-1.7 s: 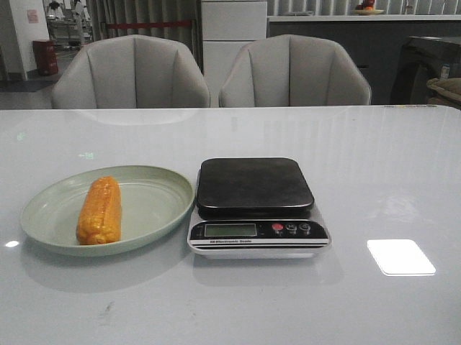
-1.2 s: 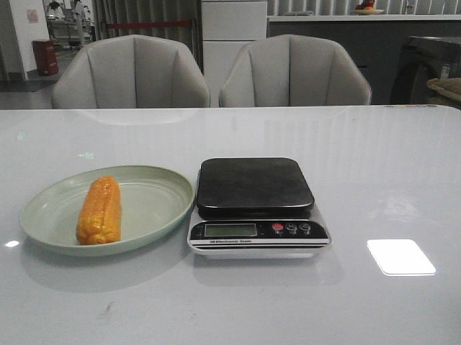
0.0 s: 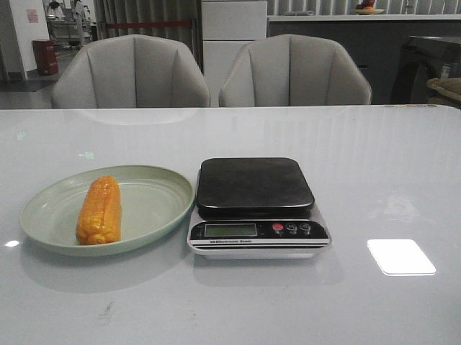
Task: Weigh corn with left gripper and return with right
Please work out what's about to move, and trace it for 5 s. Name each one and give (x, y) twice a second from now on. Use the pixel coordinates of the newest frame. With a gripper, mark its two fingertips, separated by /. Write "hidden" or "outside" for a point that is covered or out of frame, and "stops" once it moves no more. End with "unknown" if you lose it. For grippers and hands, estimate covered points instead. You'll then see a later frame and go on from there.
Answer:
orange corn cob: (100, 211) (100, 211) (100, 211) (100, 211) (122, 205) (178, 192) (235, 178) (251, 176) stops
robot's left gripper: outside outside outside (76, 187)/(122, 183) (114, 226)/(143, 224) (198, 150)/(220, 146) (247, 177)/(277, 172) (241, 155)/(286, 147) (162, 78)/(212, 69) outside outside

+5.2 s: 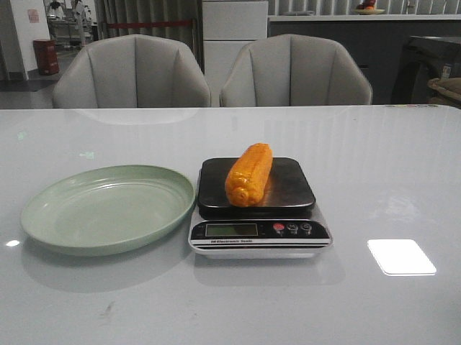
orange corn cob: (249, 175) (249, 175) (249, 175) (249, 175) (249, 175) (247, 175) (200, 187) (153, 198) (107, 210) stops
robot's right gripper: outside outside outside (370, 62)/(434, 57) (227, 92)/(288, 103) (228, 168)/(281, 173) (215, 182)/(252, 186) (100, 180)/(141, 187) (85, 170)/(137, 182) (227, 42)/(282, 51) outside

